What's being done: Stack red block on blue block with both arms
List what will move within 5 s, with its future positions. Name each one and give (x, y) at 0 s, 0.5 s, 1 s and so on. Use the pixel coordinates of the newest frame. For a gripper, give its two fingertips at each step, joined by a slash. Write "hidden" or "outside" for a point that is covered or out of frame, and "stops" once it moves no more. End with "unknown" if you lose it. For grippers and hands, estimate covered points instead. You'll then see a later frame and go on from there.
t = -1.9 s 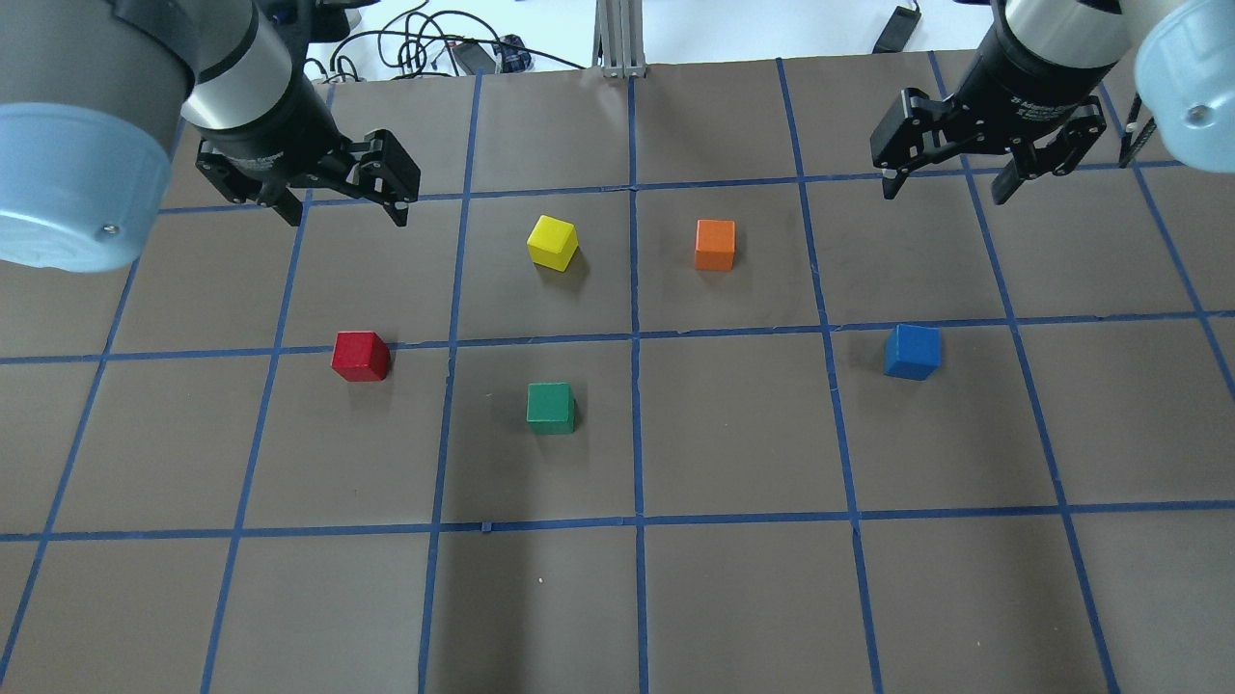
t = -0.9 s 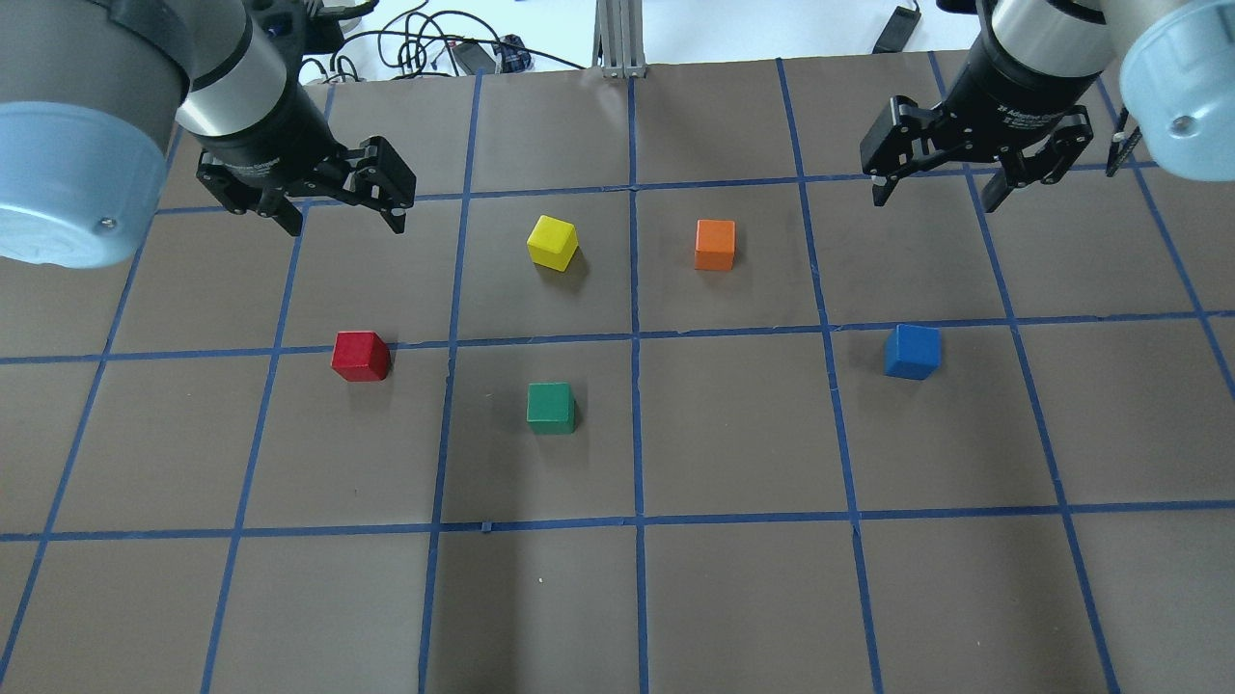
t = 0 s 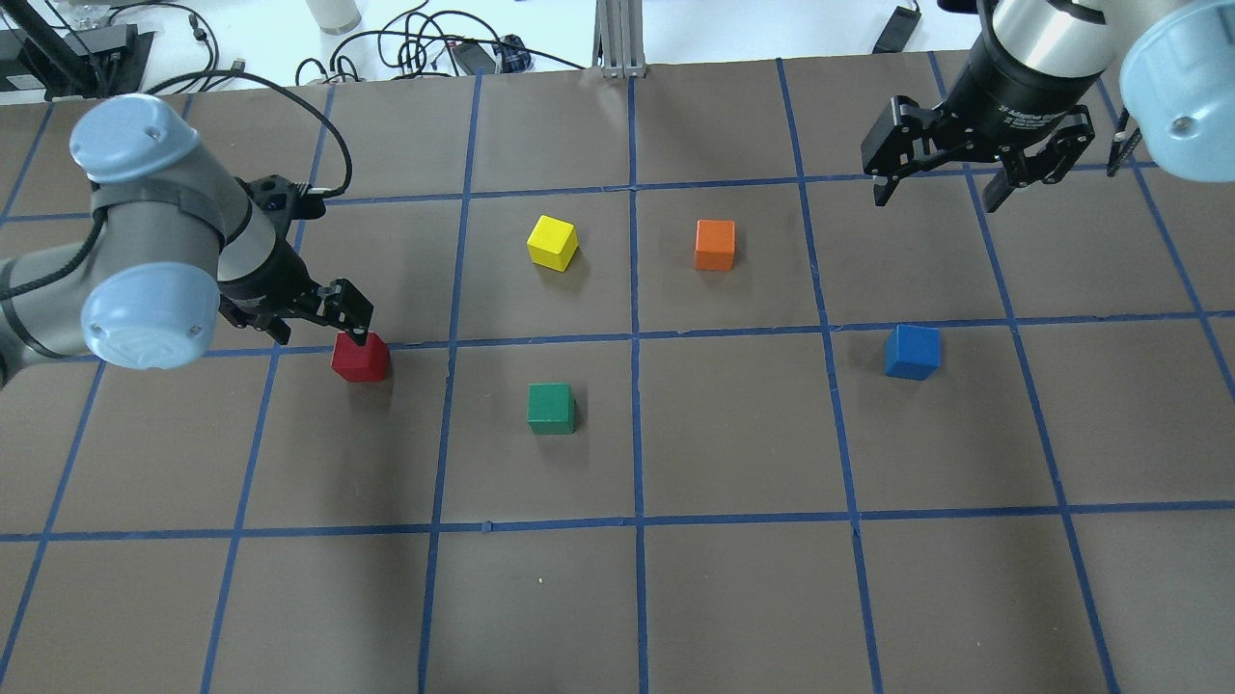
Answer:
red block: (361, 357) (361, 357) (361, 357) (361, 341) (428, 296) (555, 284) (639, 338) (674, 372) (688, 389) stops
robot's left gripper: (288, 337)/(360, 337) (313, 361)/(379, 362) (326, 364)/(387, 365) (340, 346)/(378, 347) (398, 301)/(439, 301) (535, 282)/(577, 281) (624, 342)/(667, 342) (652, 376)/(693, 376) (663, 386)/(706, 387) (616, 341)/(690, 339) (478, 271)/(557, 264)
robot's right gripper: (883, 197)/(983, 203) (883, 197)/(983, 202) (883, 196)/(983, 201) (883, 194)/(984, 200) (884, 191)/(984, 197) (884, 192)/(985, 197) (886, 191)/(986, 197) (886, 192)/(986, 197) (886, 191)/(987, 197) (879, 197)/(978, 205) (822, 249)/(917, 262)

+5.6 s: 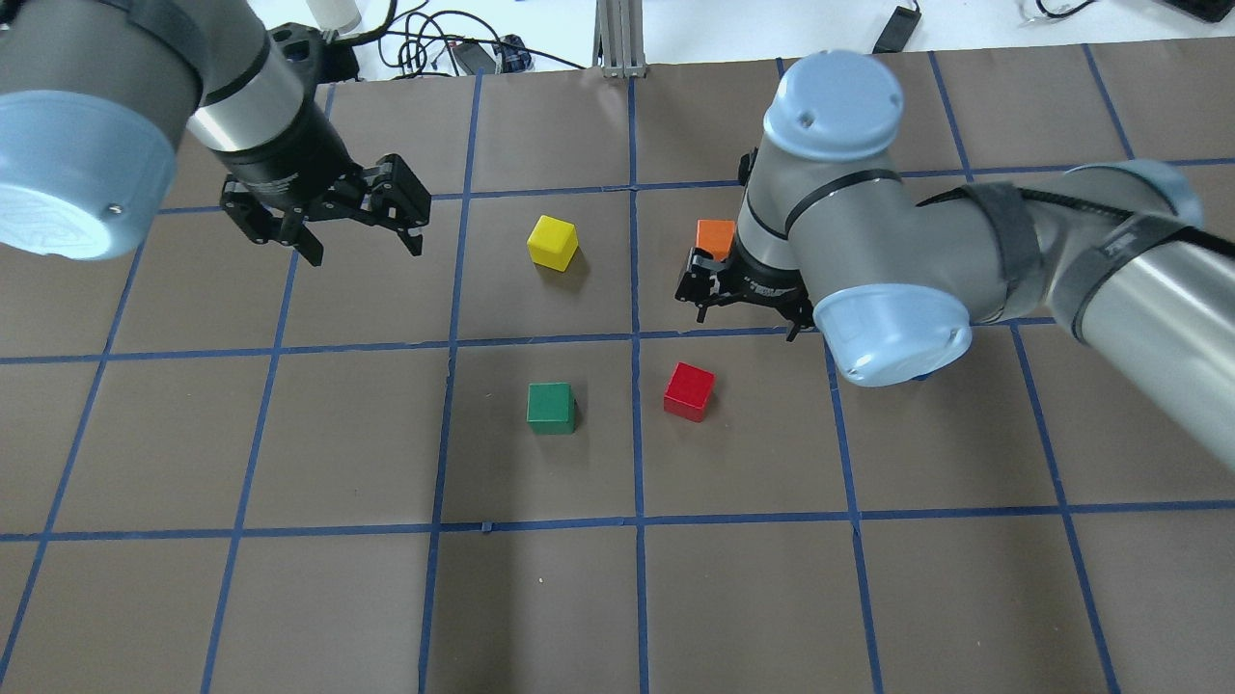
red block: (689, 391) (689, 391) (689, 391) (692, 388) (704, 376) (772, 343) (840, 325) (888, 326) (935, 328) stops
robot's left gripper: (325, 258)/(416, 248) (284, 263)/(378, 253) (283, 267)/(378, 258) (286, 268)/(379, 259) (287, 268)/(380, 259) (289, 249)/(381, 240) stops
robot's right gripper: (709, 311)/(791, 329) (687, 342)/(759, 364) (663, 366)/(732, 387) (663, 385)/(728, 404) (681, 380)/(721, 390) (741, 343)/(785, 351) (870, 306)/(918, 310) (925, 314)/(972, 318) (917, 326)/(963, 330) (912, 336)/(957, 339) (910, 334)/(955, 337)

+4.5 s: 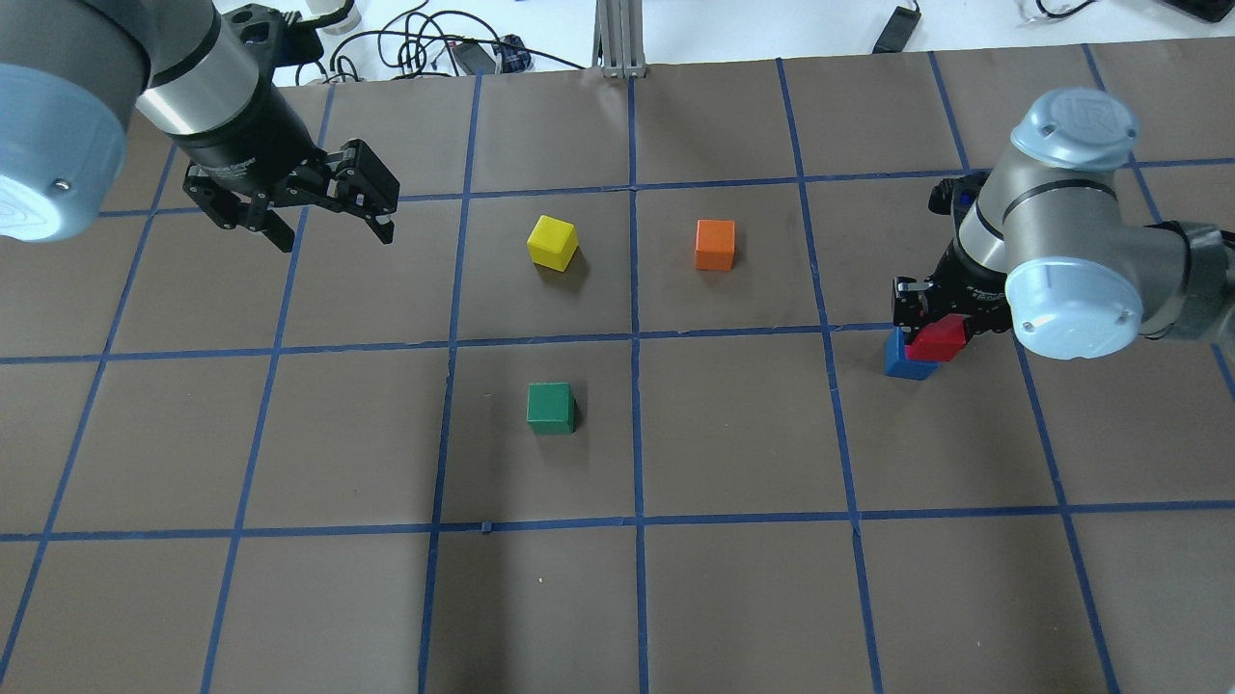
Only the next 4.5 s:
robot's left gripper: (295, 244)/(386, 235) (296, 245)/(387, 236) (296, 244)/(387, 235) (295, 243)/(386, 234) (295, 239)/(387, 230) (294, 238)/(386, 229) (294, 232)/(387, 224) (286, 210)/(384, 205) (284, 220)/(381, 217) (299, 229)/(395, 226)
robot's right gripper: (912, 336)/(958, 339) (911, 334)/(956, 338) (908, 328)/(952, 331) (905, 329)/(949, 332) (897, 328)/(959, 333) (903, 307)/(980, 312) (913, 242)/(1006, 247) (849, 216)/(953, 220) (842, 175)/(946, 180) (831, 169)/(936, 176)

